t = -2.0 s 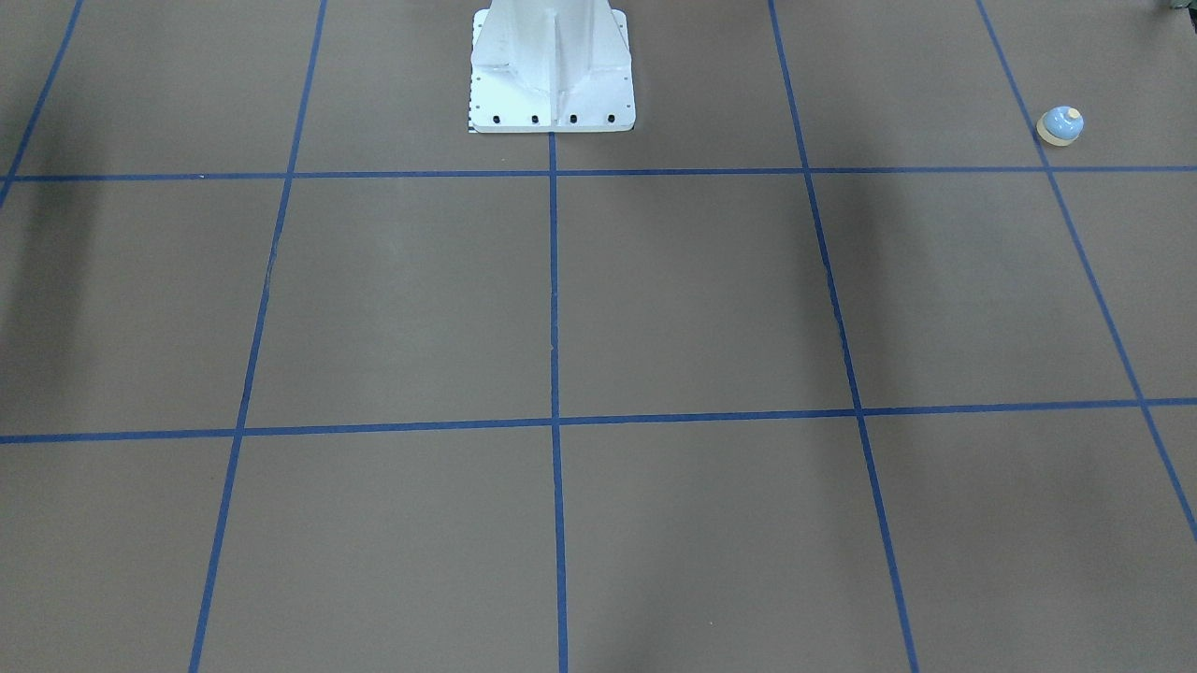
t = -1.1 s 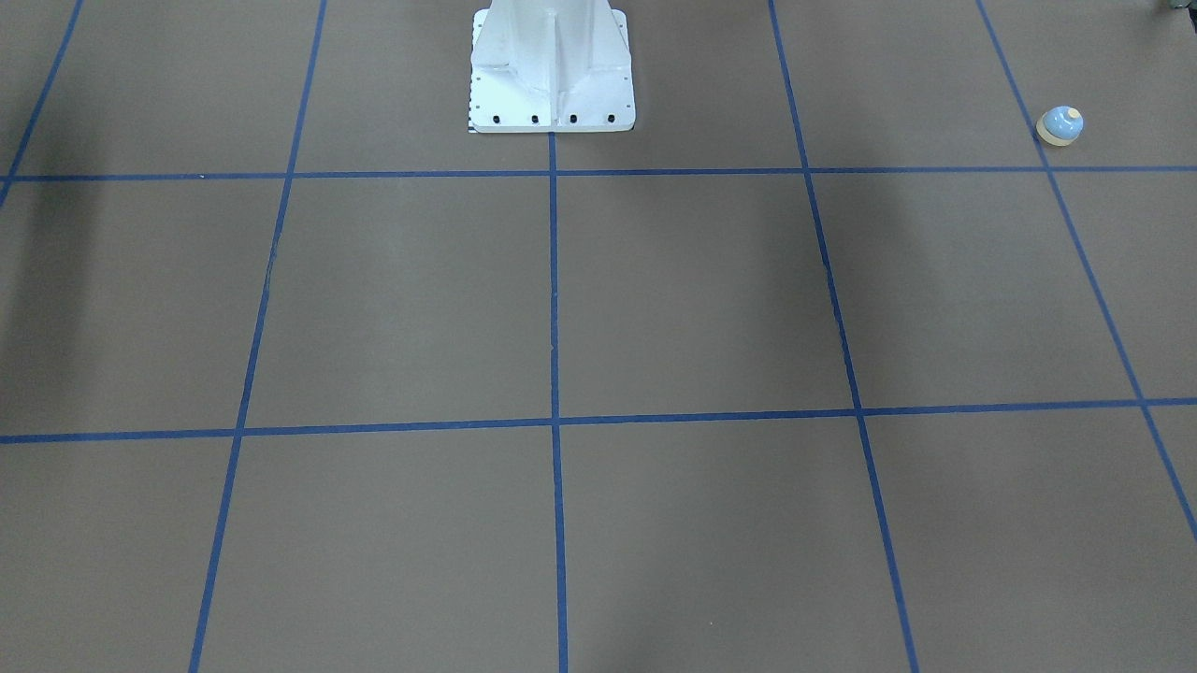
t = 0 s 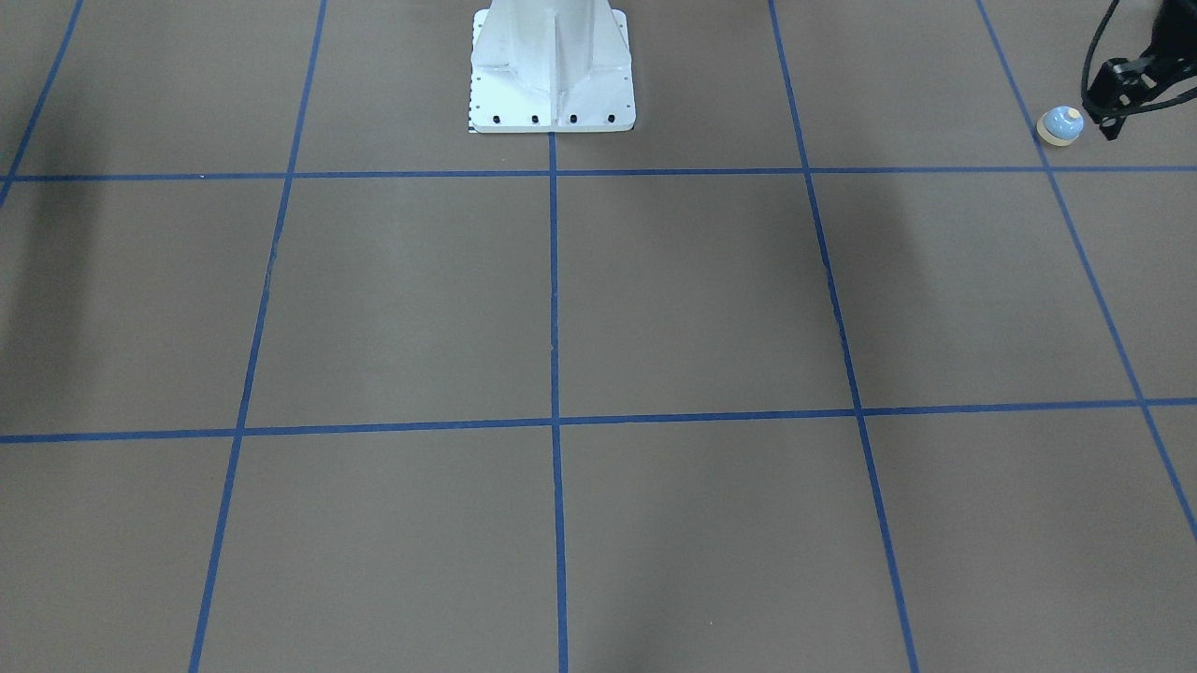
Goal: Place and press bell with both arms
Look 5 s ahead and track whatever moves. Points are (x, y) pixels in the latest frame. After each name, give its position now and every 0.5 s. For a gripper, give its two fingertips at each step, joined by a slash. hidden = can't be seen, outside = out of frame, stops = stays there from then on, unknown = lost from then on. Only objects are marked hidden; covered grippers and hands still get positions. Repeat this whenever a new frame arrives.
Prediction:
robot's left gripper: outside/(1112, 135) (1070, 98)/(1005, 149) (1027, 68)/(992, 130) (1003, 77)/(993, 135) (1016, 74)/(1022, 123) (1022, 71)/(1038, 115) (1030, 85)/(1047, 127) (1040, 96)/(1056, 138) (1050, 101)/(1066, 143) (1058, 106)/(1074, 147) (1068, 111)/(1079, 140)

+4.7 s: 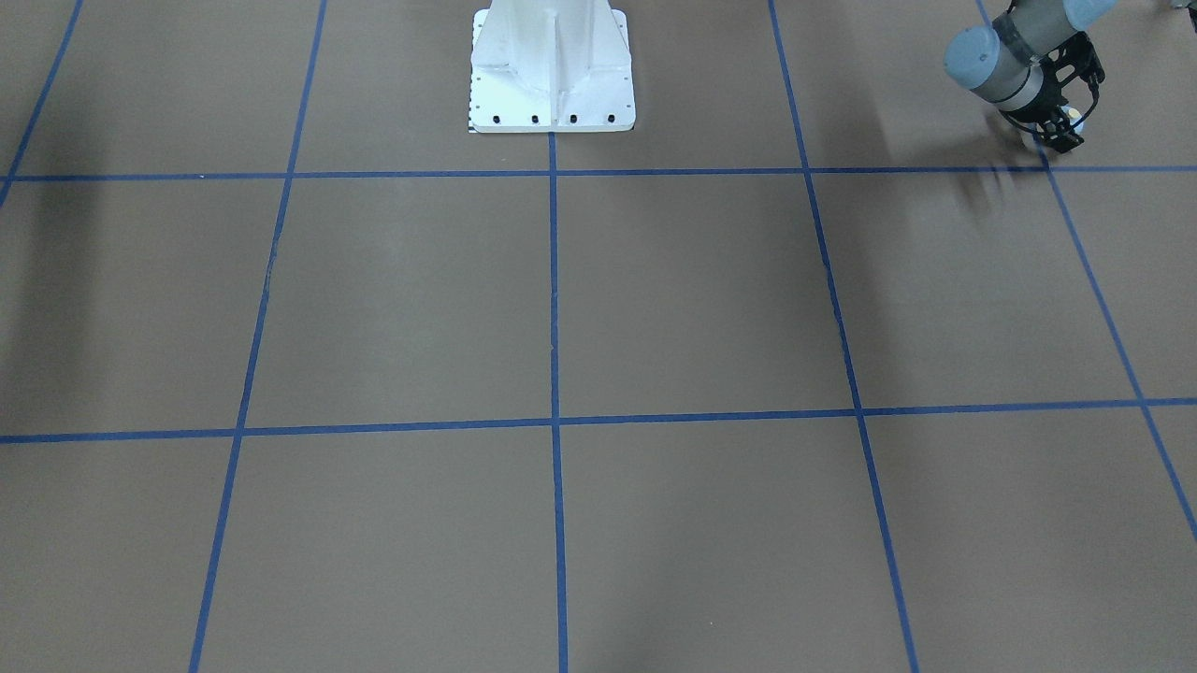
light blue call bell: (1060, 125) (1042, 123) (1024, 121) (991, 139) (913, 206) (797, 271) (683, 335) (635, 365) (586, 396) (556, 415) (556, 415)
robot's left gripper: (1061, 108)/(1075, 146) (1076, 99)/(1087, 129) (1061, 72)/(1066, 107) (997, 127)/(993, 166) (936, 199)/(908, 235) (821, 268)/(772, 287) (709, 354)/(656, 353) (595, 423)/(544, 415) (577, 438)/(529, 430) (577, 435)/(530, 427) (583, 429)/(516, 417)

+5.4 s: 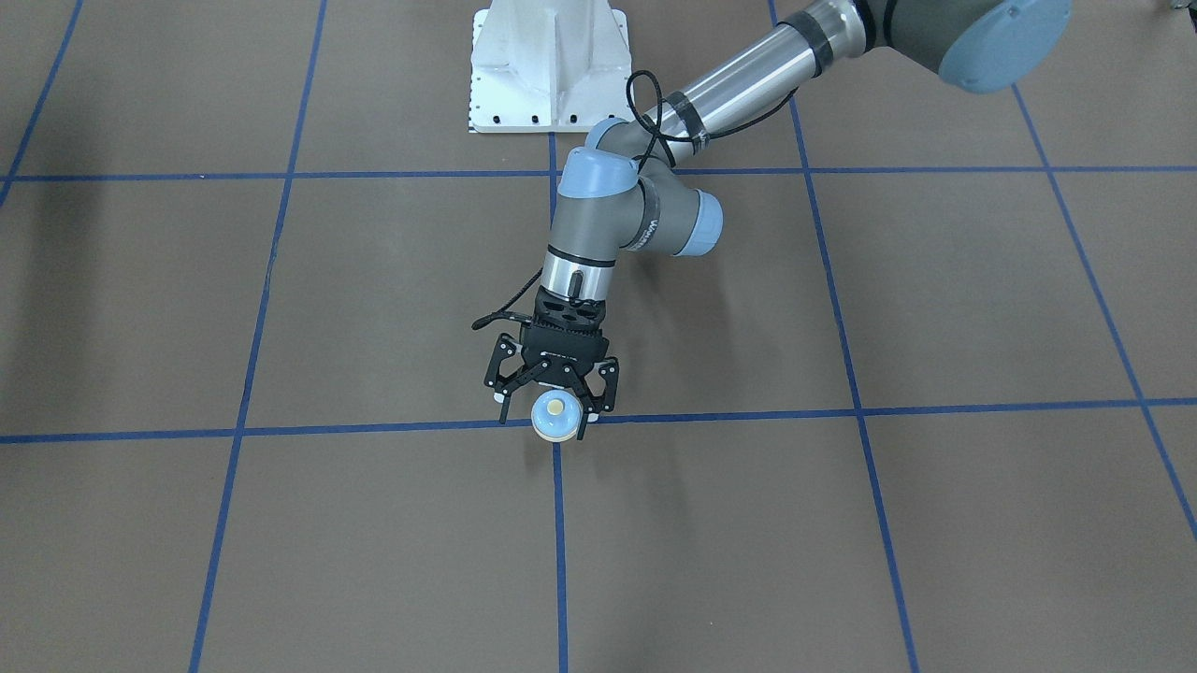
robot's left gripper: (580, 444)/(510, 428) (672, 489)/(594, 471) (906, 495)/(823, 471) (1159, 440)/(1069, 413) outside outside outside stops
robot's right gripper: outside outside (17, 280)/outside (199, 331)/(103, 345) (382, 366)/(339, 367) (479, 372)/(479, 372) (525, 395)/(525, 395) (537, 404)/(537, 404) (545, 407)/(545, 407) stops

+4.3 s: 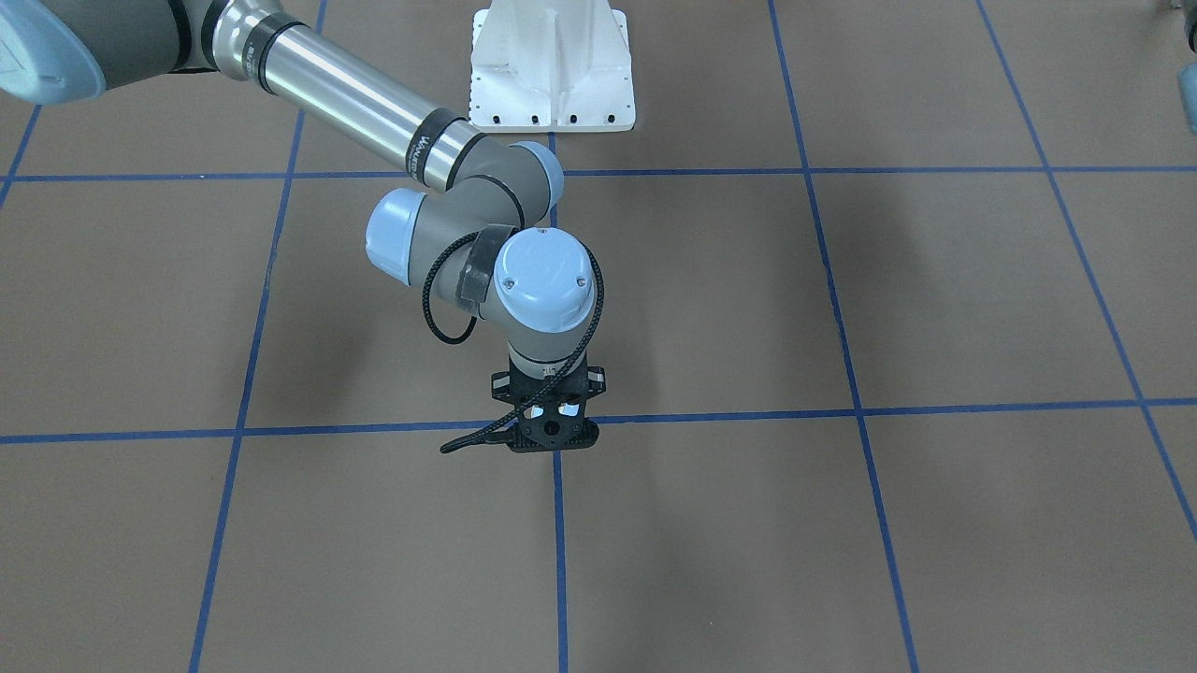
robot's right gripper: (545, 406)/(545, 406) (547, 404)/(547, 404) (558, 404)/(557, 404) (454, 365)/(393, 369) (201, 331)/(105, 347) outside outside outside outside stops

